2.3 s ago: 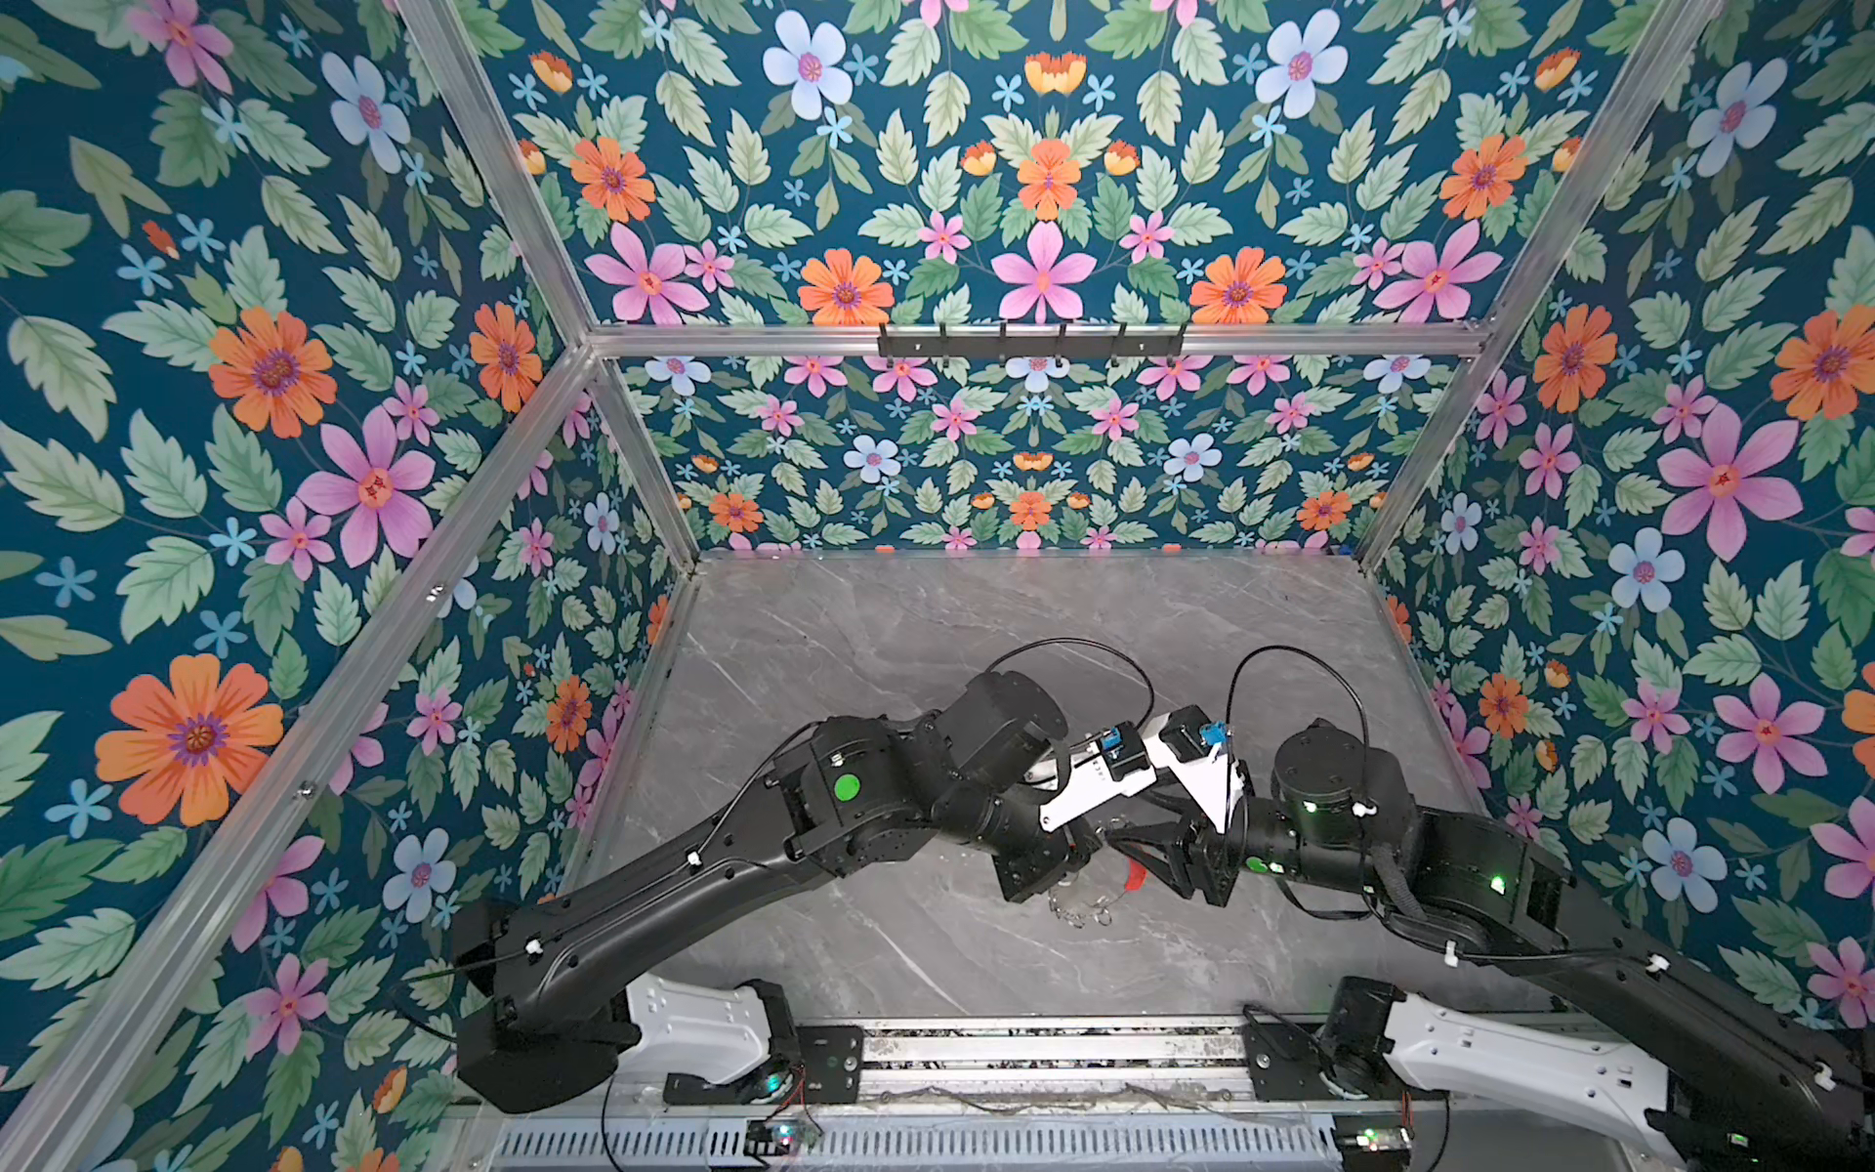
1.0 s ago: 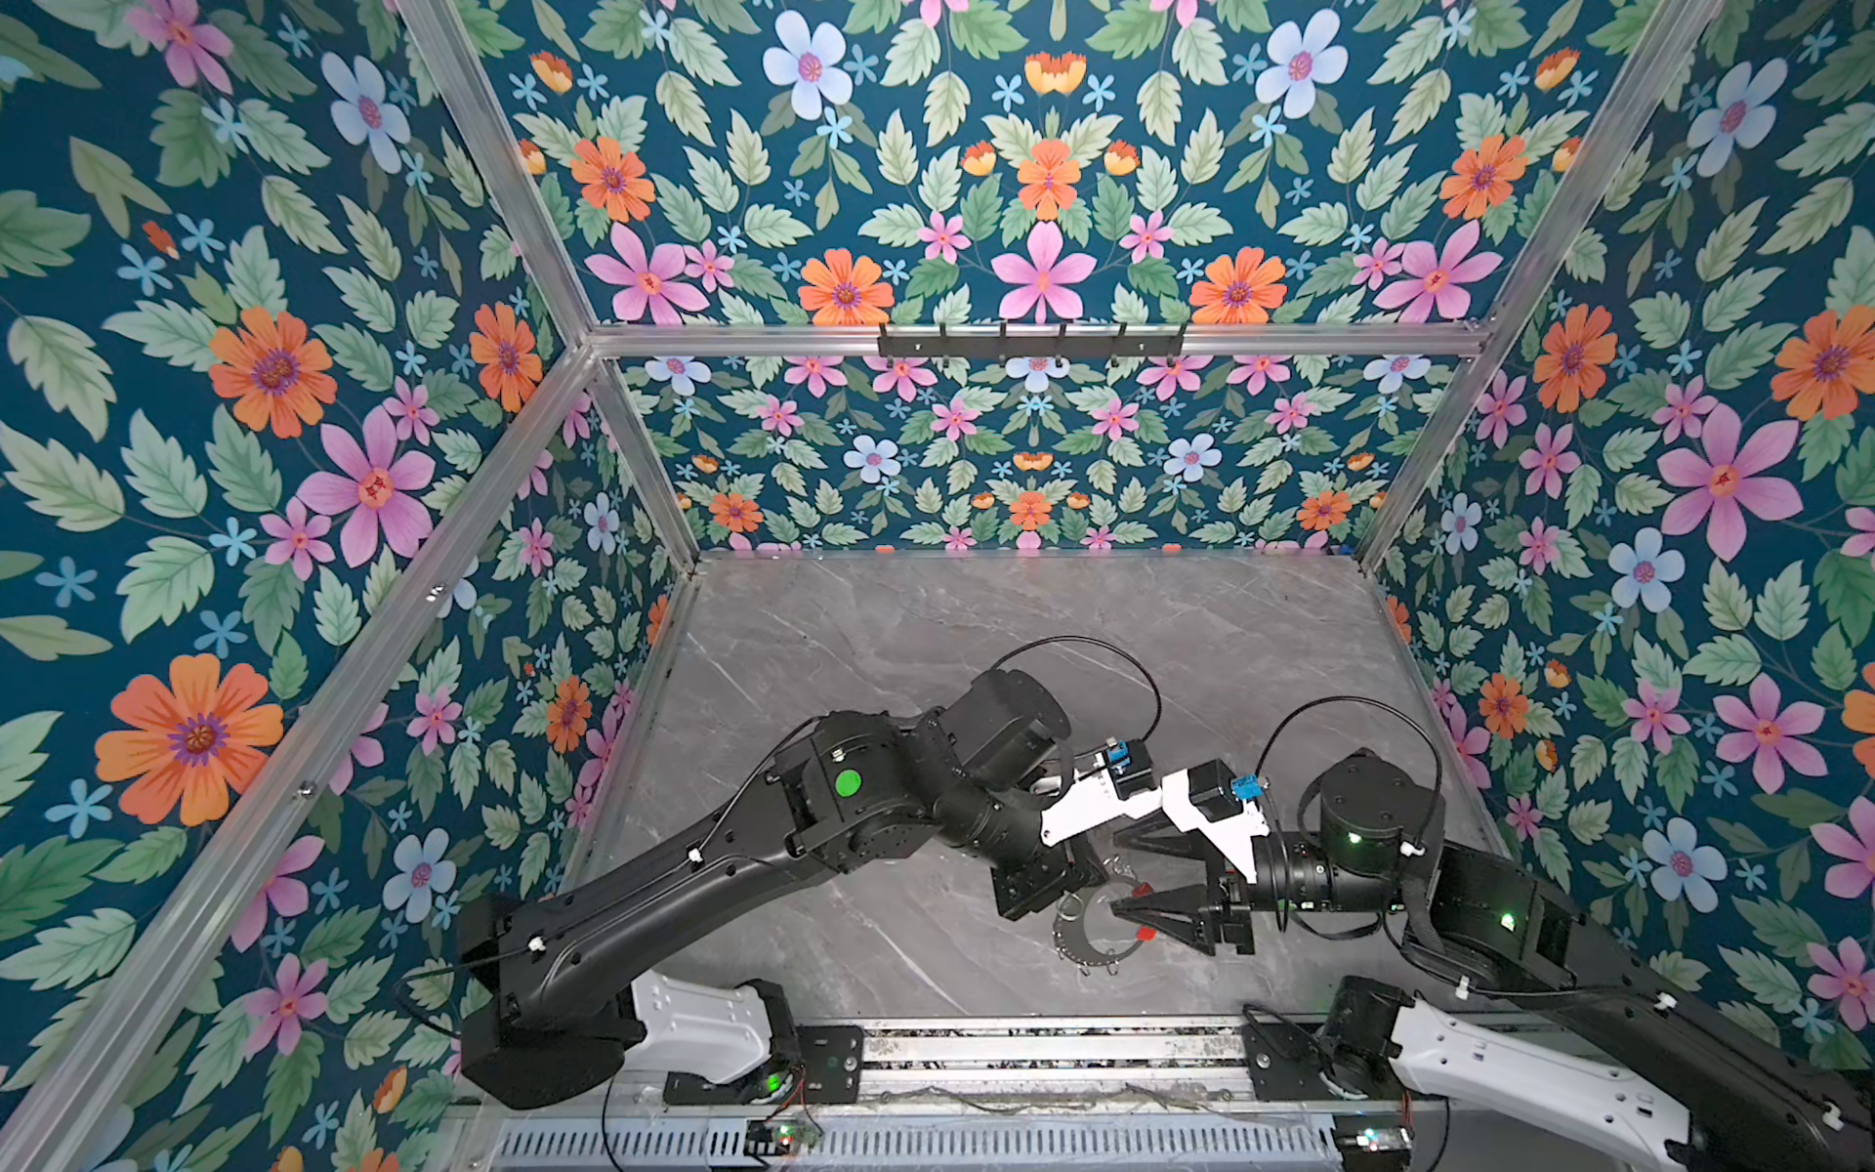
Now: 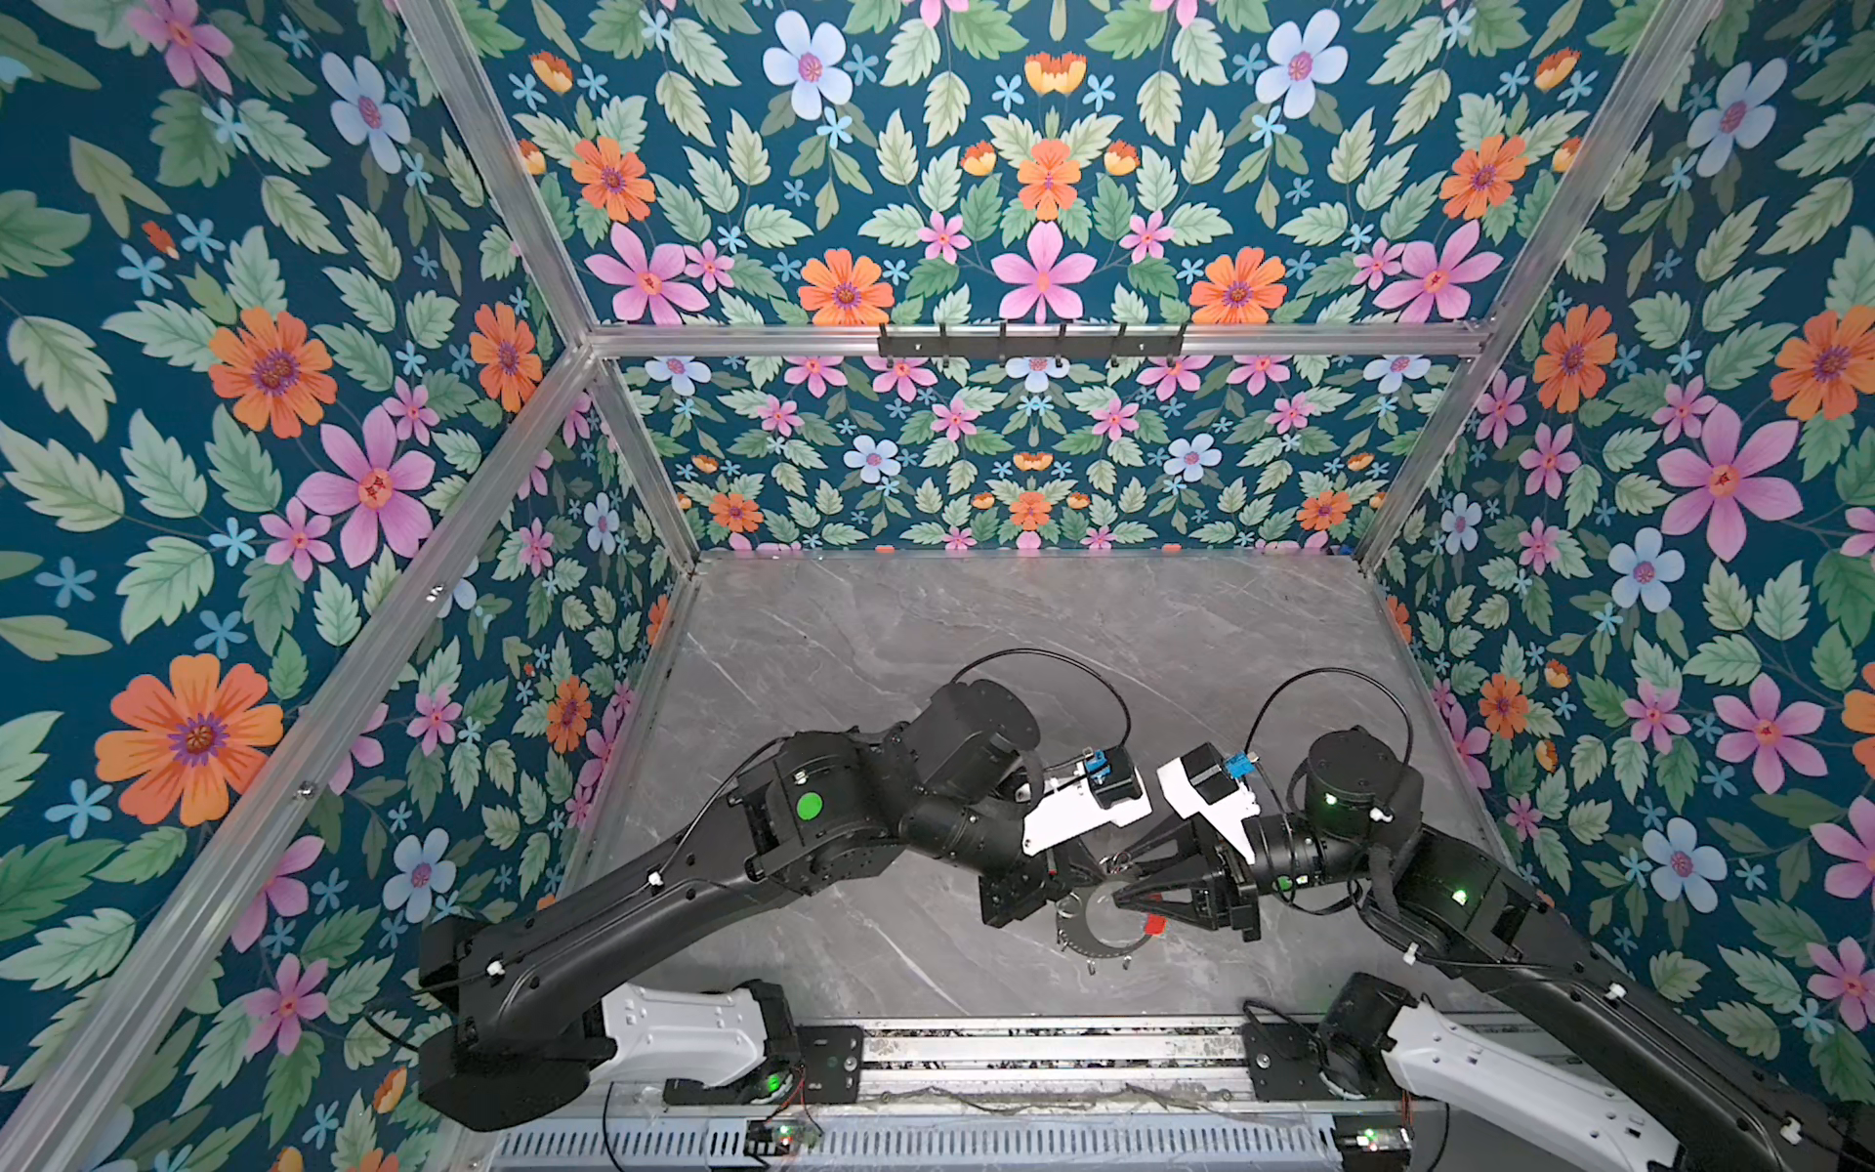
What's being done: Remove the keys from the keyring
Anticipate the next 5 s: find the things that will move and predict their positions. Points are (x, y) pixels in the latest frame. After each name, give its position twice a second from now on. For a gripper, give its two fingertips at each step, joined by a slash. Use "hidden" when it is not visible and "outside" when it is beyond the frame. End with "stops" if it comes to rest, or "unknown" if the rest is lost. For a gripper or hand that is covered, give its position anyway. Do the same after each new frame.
large metal keyring with red section: (1110, 911) (1109, 905) (1107, 894) (1102, 864) stops
robot's left gripper: (1102, 882)/(1102, 882) (1098, 877)/(1099, 878) (1063, 798)/(1081, 838) (1066, 746)/(1095, 781) (1099, 788)/(1114, 813) (1101, 798)/(1111, 814) (1068, 765)/(1098, 806) (1080, 770)/(1111, 817) (1086, 762)/(1116, 805) (1053, 739)/(1086, 778) (1069, 762)/(1094, 805)
robot's right gripper: (1115, 897)/(1109, 868) (1108, 879)/(1108, 875) (1109, 845)/(1109, 841) (1102, 822)/(1103, 819) (1103, 809)/(1104, 806) (1103, 806)/(1104, 803) (1104, 801)/(1105, 798) (1103, 800)/(1105, 797) (1104, 799)/(1106, 796) (1104, 796)/(1106, 793) (1101, 811)/(1103, 808)

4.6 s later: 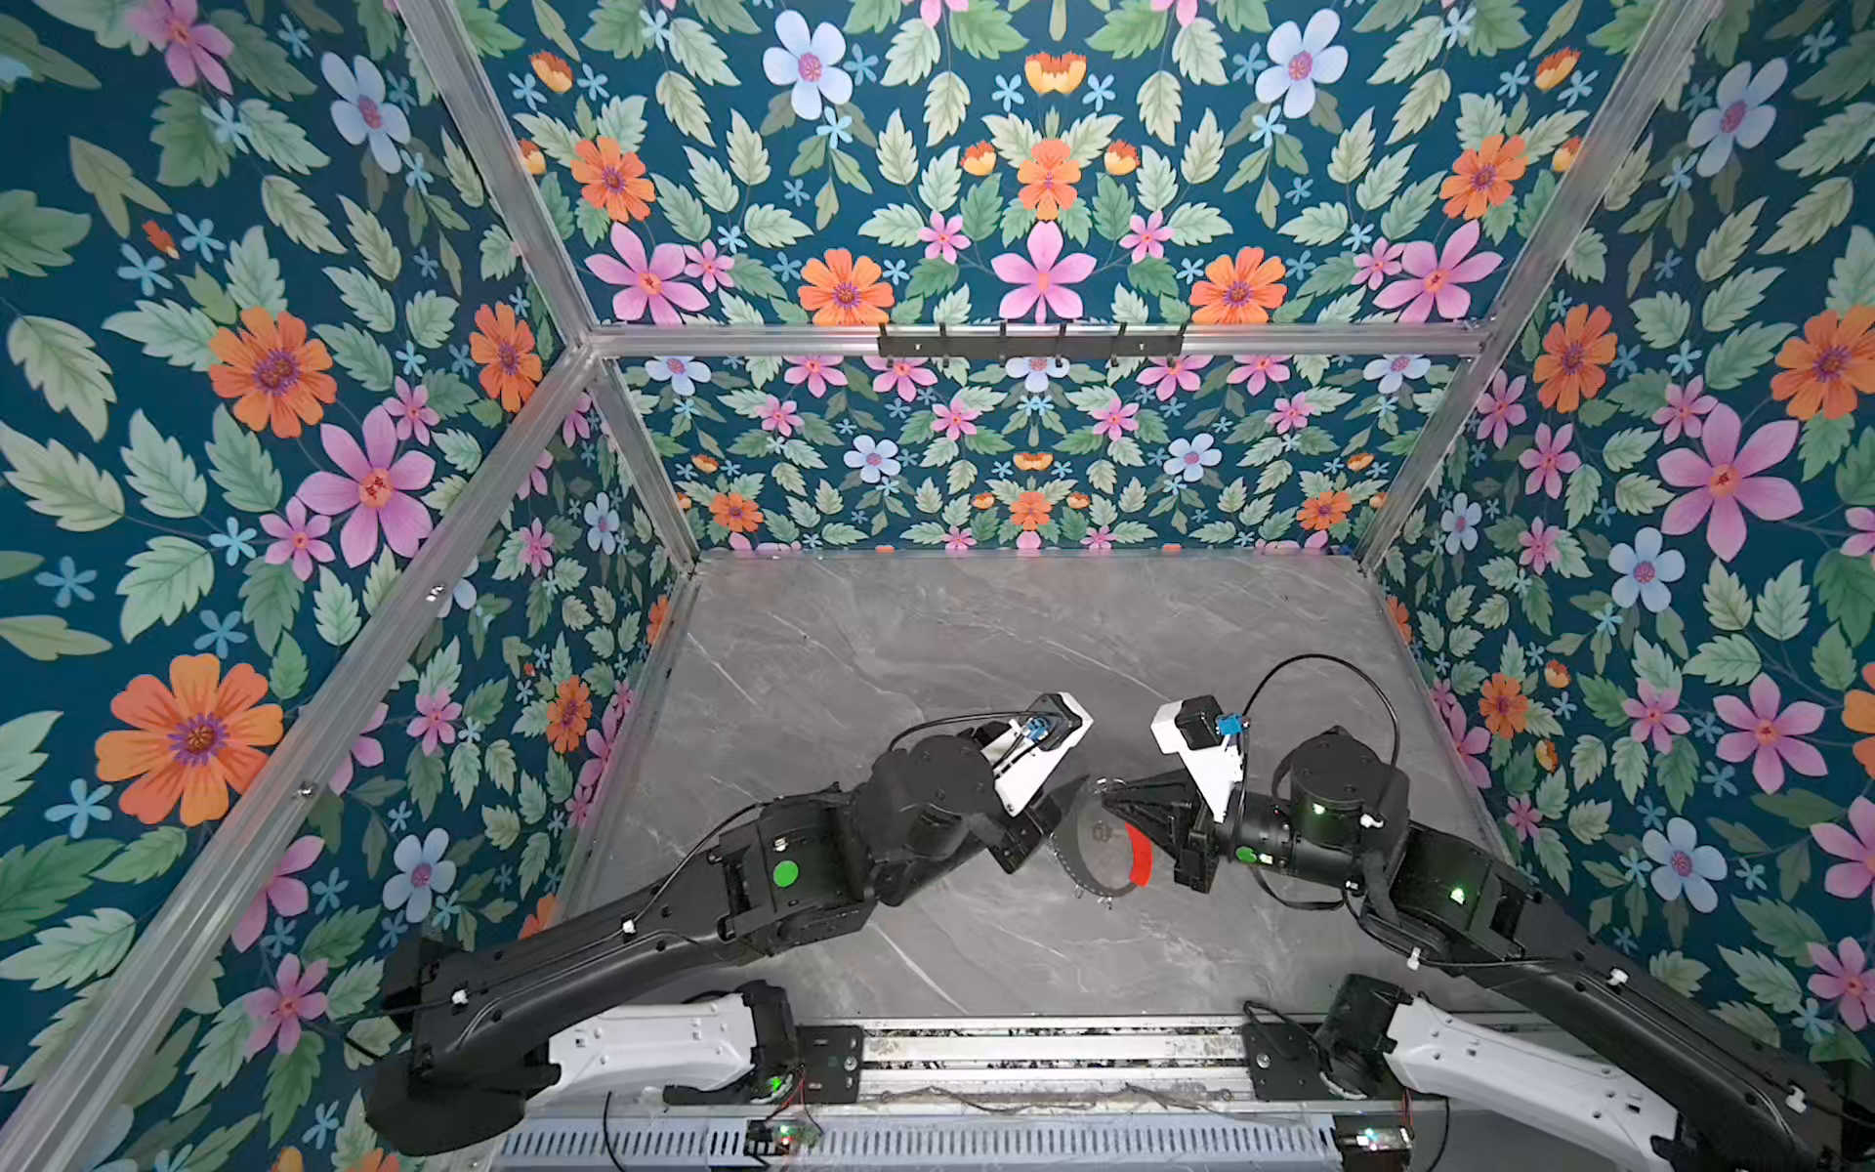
large metal keyring with red section: (1105, 847) (1103, 856) (1102, 861) (1102, 861) (1102, 858) (1102, 873) (1074, 866) (1017, 857) (989, 861) stops
robot's left gripper: (1050, 739)/(1084, 780) (1076, 776)/(1096, 812) (1098, 798)/(1104, 811) (1102, 803)/(1103, 806) (1099, 803)/(1099, 803) (1101, 818)/(1101, 818) (1066, 808)/(1067, 808) (999, 816)/(999, 816) (944, 836)/(952, 837) (901, 798)/(977, 807) (866, 683)/(953, 685)
robot's right gripper: (1103, 799)/(1105, 796) (1102, 813)/(1103, 810) (1102, 813)/(1103, 810) (1102, 812)/(1103, 809) (1100, 814)/(1102, 808) (1122, 841)/(1135, 806) (1134, 818)/(1157, 791) (1137, 816)/(1165, 797) (1140, 819)/(1172, 807) (1121, 819)/(1184, 802) (1179, 770)/(1251, 764)

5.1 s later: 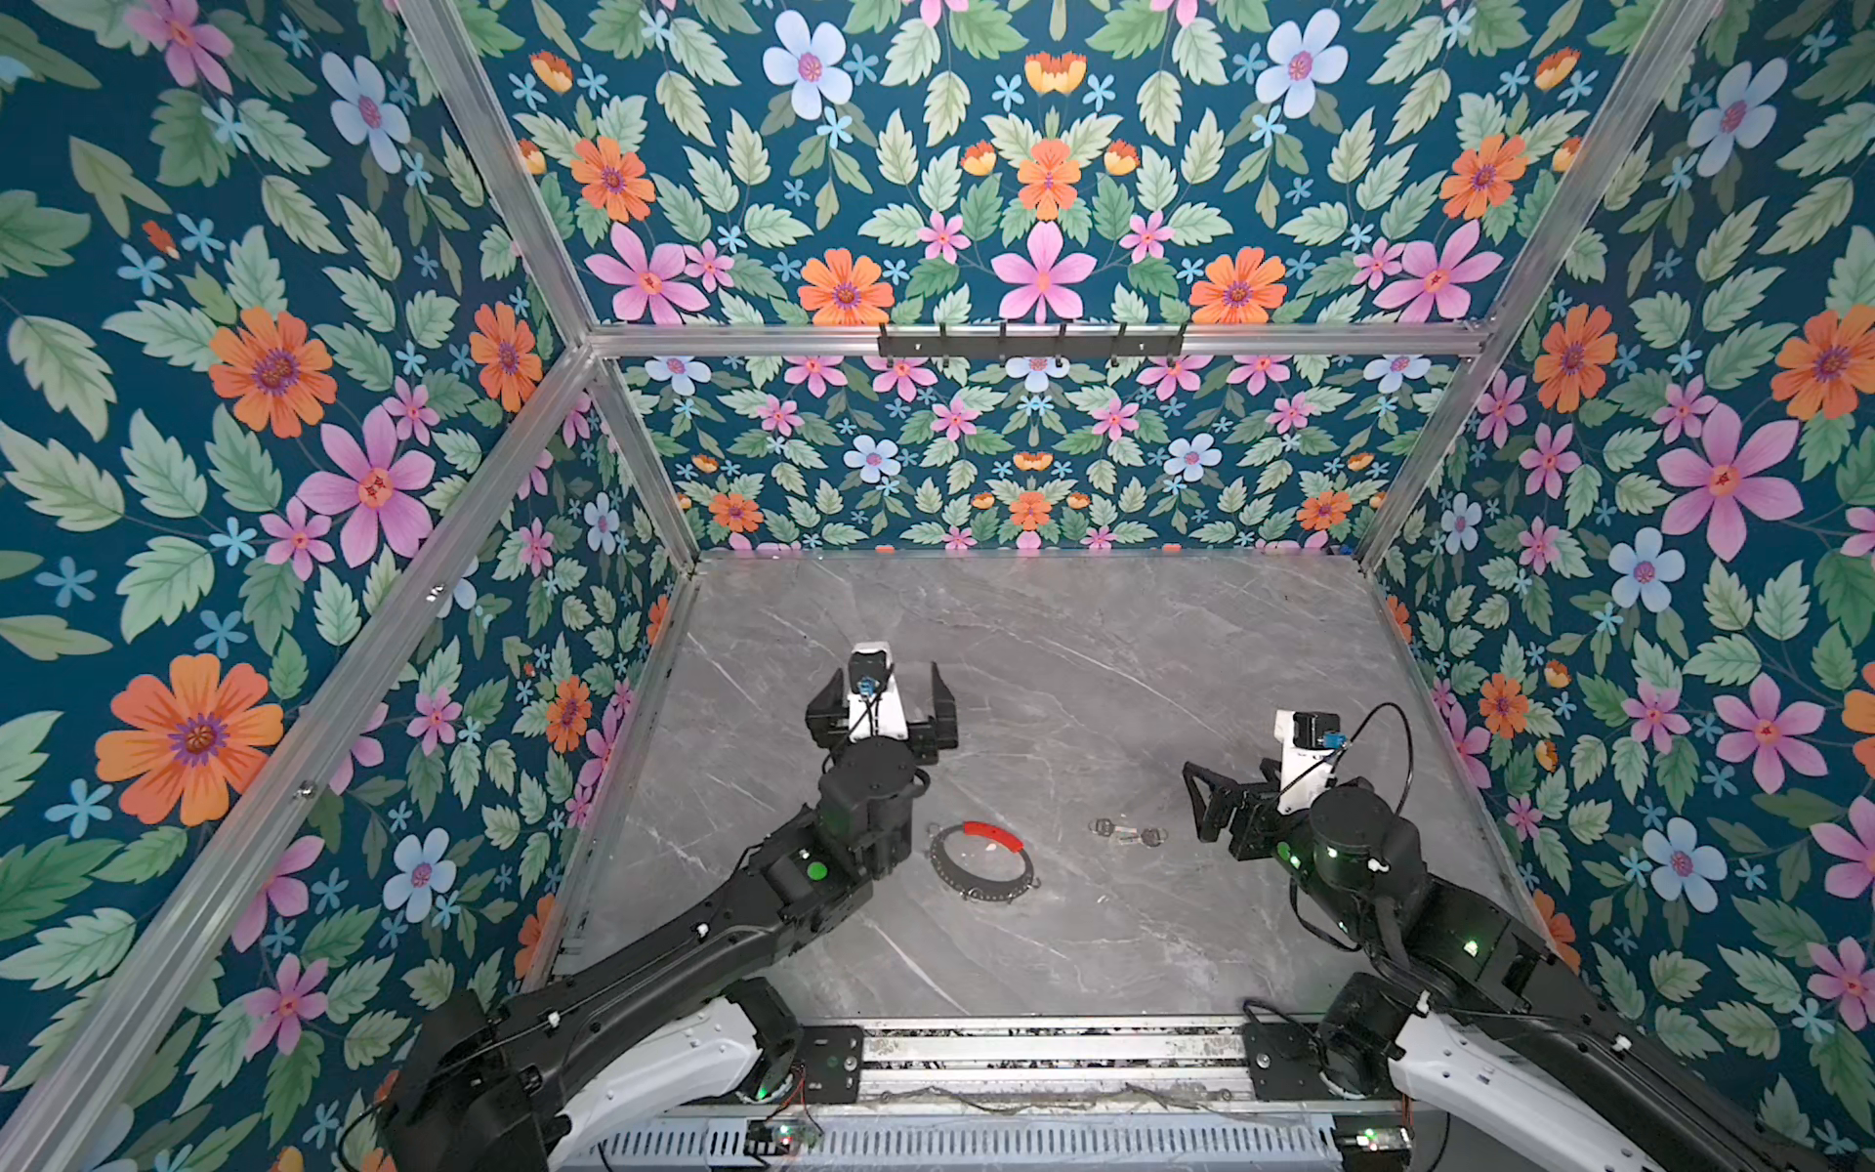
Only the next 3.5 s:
robot's left gripper: (843, 674)/(930, 669) (720, 667)/(790, 641) (700, 724)/(765, 702) (718, 711)/(789, 695) (723, 740)/(794, 724) (717, 721)/(789, 702) stops
robot's right gripper: (1185, 771)/(1258, 766) (1188, 766)/(1263, 762) (1194, 764)/(1272, 761) (1203, 738)/(1284, 745) (1205, 733)/(1287, 741) (1291, 699)/(1372, 724) (1267, 725)/(1341, 738) (1257, 716)/(1328, 727)

